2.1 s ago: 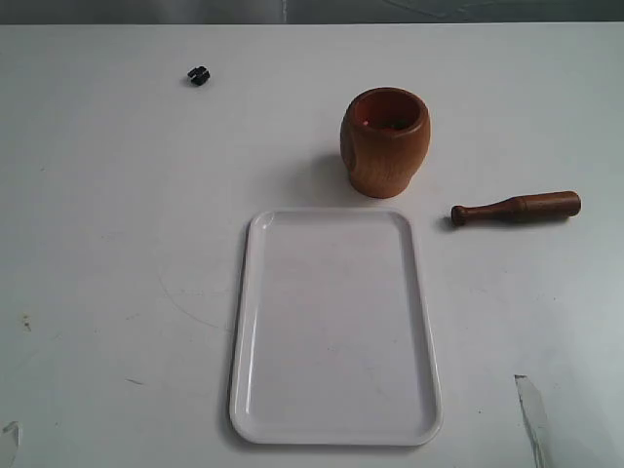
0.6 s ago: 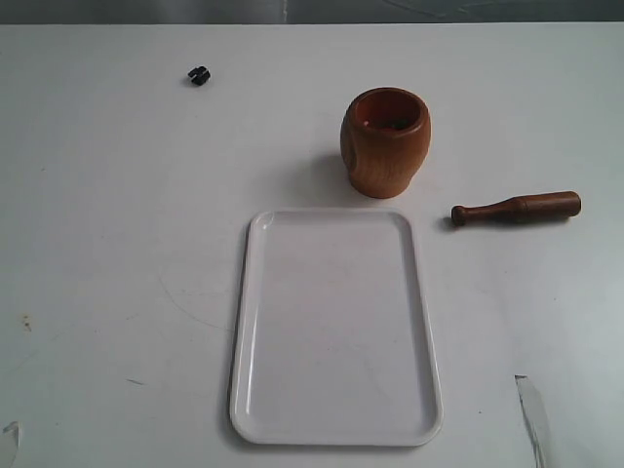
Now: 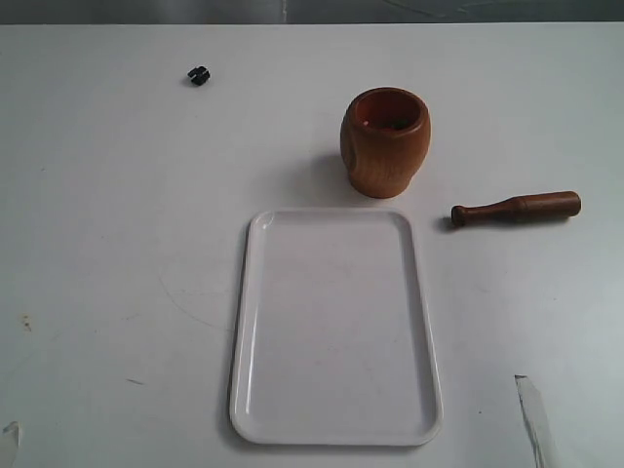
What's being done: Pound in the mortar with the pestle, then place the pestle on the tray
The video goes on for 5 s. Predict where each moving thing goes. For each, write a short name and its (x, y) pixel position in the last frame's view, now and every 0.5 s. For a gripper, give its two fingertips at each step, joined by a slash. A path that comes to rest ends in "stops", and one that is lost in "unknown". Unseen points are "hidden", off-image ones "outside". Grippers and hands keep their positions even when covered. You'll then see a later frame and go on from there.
brown wooden pestle: (518, 209) (518, 209) (518, 209) (518, 209) (514, 203) (495, 177) (476, 151) (476, 109) (401, 72) (385, 63) (366, 60)
brown wooden mortar: (385, 141) (385, 141) (385, 141) (385, 141) (384, 141) (378, 139) (372, 137) stops
robot's right gripper: outside outside (498, 123)/(502, 116) (500, 232)/(502, 195) (488, 231)/(484, 192) (490, 224)/(488, 208) (439, 156)/(445, 140) (446, 78)/(457, 60) (372, 20)/(387, 5) (361, 26)/(373, 14) (345, 56)/(356, 47)

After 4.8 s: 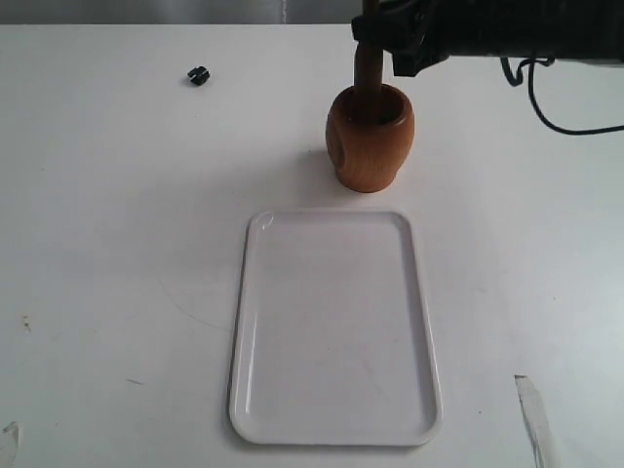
brown wooden pestle: (369, 60) (363, 60) (363, 69) (379, 39) (373, 64) (373, 36) (377, 25) (363, 73) (399, 24) (432, 122) (396, 237)
robot's right gripper: (351, 29)/(362, 18) (346, 28)/(356, 17) (358, 23)/(369, 10) (353, 55)/(363, 44) (356, 25)/(367, 12) (348, 37)/(358, 26) outside (342, 55)/(351, 46) outside (406, 92)/(419, 64) (373, 216)/(385, 195)

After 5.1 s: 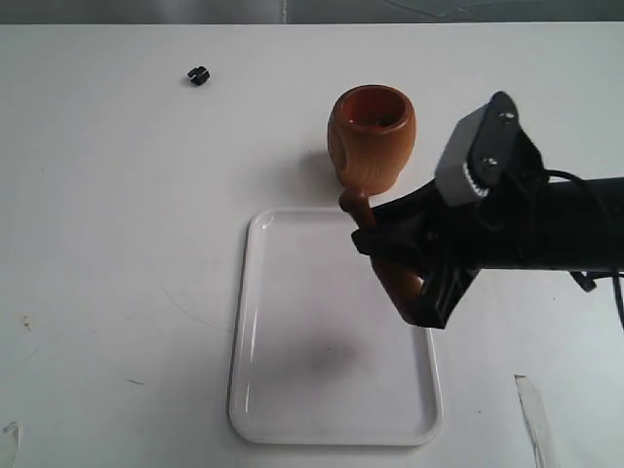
brown wooden pestle: (386, 258) (379, 276) (372, 294) (368, 305) stops
white rectangular tray: (334, 328) (345, 329) (355, 331) (362, 332) stops
robot's right gripper: (358, 239)/(369, 218) (355, 281)/(366, 266) (340, 300)/(368, 259) (444, 124)/(444, 124) outside outside outside (596, 201)/(596, 201) outside outside outside

